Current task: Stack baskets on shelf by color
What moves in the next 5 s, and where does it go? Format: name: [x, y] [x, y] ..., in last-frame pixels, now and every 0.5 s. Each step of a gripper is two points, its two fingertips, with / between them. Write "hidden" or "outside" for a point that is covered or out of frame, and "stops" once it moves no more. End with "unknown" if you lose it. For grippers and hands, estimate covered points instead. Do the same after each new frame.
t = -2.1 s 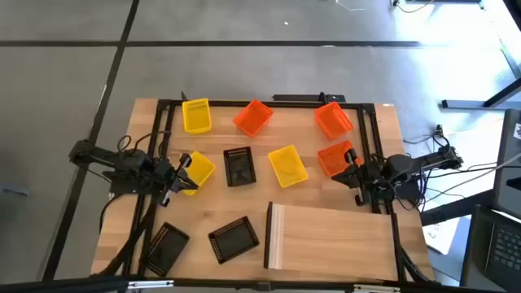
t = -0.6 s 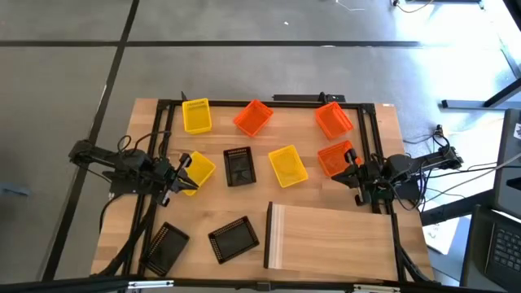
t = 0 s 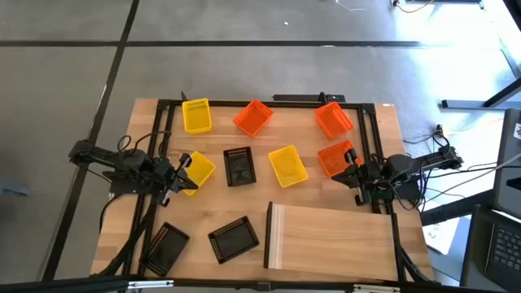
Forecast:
robot's left gripper: [198, 188]/[198, 188] [198, 179]/[198, 180] [200, 157]/[200, 158] [204, 161]/[204, 162] [205, 163]/[206, 164] [205, 164]/[208, 167] [208, 176]/[212, 178] [208, 179]/[212, 182] [204, 179]/[208, 181] [202, 178]/[206, 181] [202, 183]/[205, 186]
robot's right gripper: [332, 178]/[332, 178] [332, 178]/[332, 178] [332, 178]/[332, 178] [337, 162]/[337, 162] stops

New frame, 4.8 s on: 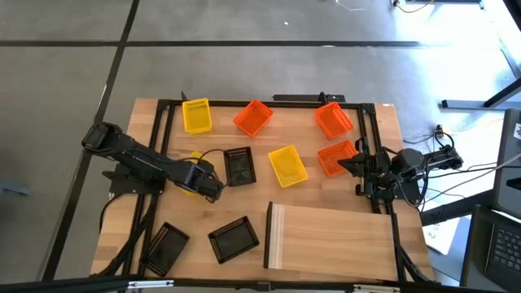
yellow plastic basket: [193, 173] [193, 173] [192, 175] [201, 161] [218, 147] [253, 165] [276, 193] [279, 223] [283, 227] [287, 230] [289, 232]
robot's left gripper: [202, 182]/[206, 185] [201, 187]/[203, 188] [203, 190]/[203, 190] [205, 184]/[205, 184] [218, 164]/[218, 164] [250, 169]/[250, 169] [267, 199]/[267, 199] [272, 222]/[272, 222] [273, 229]/[273, 229] [274, 231]/[274, 231] [276, 233]/[274, 233]
robot's right gripper: [338, 162]/[338, 162] [338, 162]/[338, 162] [338, 160]/[338, 160] [339, 145]/[339, 145] [335, 145]/[335, 145] [337, 140]/[337, 140] [339, 145]/[339, 145] stops

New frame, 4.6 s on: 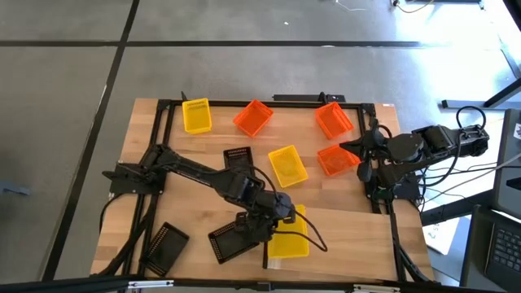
robot's left gripper: [275, 231]/[275, 231] [277, 233]/[274, 233] [277, 232]/[274, 232] [277, 231]/[274, 232] [276, 232]/[273, 233] [277, 227]/[273, 228] [272, 220]/[268, 220] [273, 212]/[270, 213] [277, 177]/[275, 179] [265, 131]/[266, 135] [265, 126]/[265, 130]
robot's right gripper: [340, 146]/[340, 146] [340, 146]/[340, 146] [340, 146]/[340, 146] [340, 146]/[340, 146] [341, 147]/[341, 147] [341, 148]/[341, 148] [341, 166]/[341, 166] [336, 177]/[336, 177] [338, 165]/[338, 165] [347, 161]/[348, 161] [342, 161]/[345, 159]

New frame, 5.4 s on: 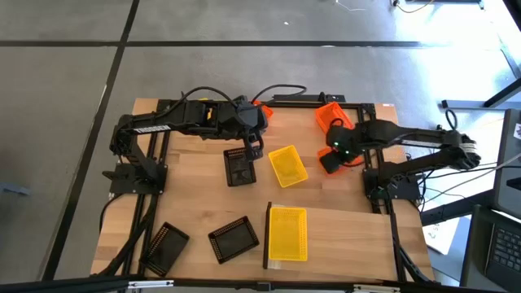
orange plastic basket: [339, 158] [339, 158] [339, 158] [338, 154] [340, 152] [345, 155] [337, 168] [346, 199] [331, 221] [330, 224] [329, 227]
robot's left gripper: [265, 127]/[265, 130] [265, 130]/[265, 134] [264, 131]/[265, 134] [264, 131]/[265, 134] [264, 131]/[265, 134] [264, 131]/[265, 134] [264, 135]/[265, 138] stops
robot's right gripper: [331, 161]/[335, 159] [324, 161]/[327, 159] [322, 163]/[324, 161] [320, 163]/[322, 160] [326, 162]/[326, 162] [332, 168]/[332, 168] [330, 187]/[330, 187] [340, 221]/[340, 221] [331, 242]/[331, 242] [330, 249]/[330, 249] [326, 256]/[326, 255]

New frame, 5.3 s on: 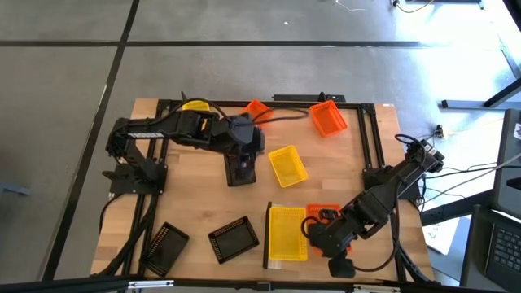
black plastic basket: [239, 166] [239, 166] [239, 166] [239, 166] [239, 166] [239, 166] [239, 166] [240, 166] [243, 168] [247, 153] [263, 138]
robot's left gripper: [264, 150]/[264, 154] [262, 168]/[261, 171] [251, 162]/[251, 166] [241, 161]/[241, 164] [238, 174]/[238, 177] [241, 182]/[241, 184] [239, 183]/[239, 186] [240, 184]/[240, 187] [243, 187]/[243, 189] [245, 174]/[245, 174] [258, 143]/[258, 143]
robot's right gripper: [323, 257]/[323, 252] [327, 263]/[325, 258] [331, 241]/[329, 235] [333, 187]/[333, 182] [347, 162]/[348, 157] [349, 155]/[350, 149] [349, 154]/[350, 149] stops

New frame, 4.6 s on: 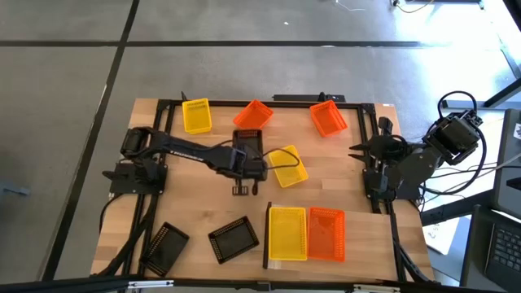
black plastic basket: [248, 150] [266, 135] [282, 124] [289, 128] [290, 129] [289, 129] [290, 132] [292, 137] [292, 136] [295, 135] [312, 136]
robot's left gripper: [247, 168]/[247, 168] [260, 139]/[260, 139] [274, 133]/[274, 133] [278, 134]/[278, 134] [278, 135]/[278, 135] [279, 136]/[279, 136] [282, 141]/[281, 142] [286, 149]/[284, 152] [286, 162]/[286, 165] [286, 170]/[285, 174] [266, 151]/[267, 155]
robot's right gripper: [349, 155]/[350, 149] [347, 142]/[349, 137] [341, 127]/[344, 122] [320, 125]/[322, 120] [311, 120]/[313, 115] [308, 115]/[308, 113] [303, 115]/[303, 115] [304, 118]/[304, 117] [305, 116]/[305, 116] [305, 115]/[305, 115] [326, 117]/[326, 117]

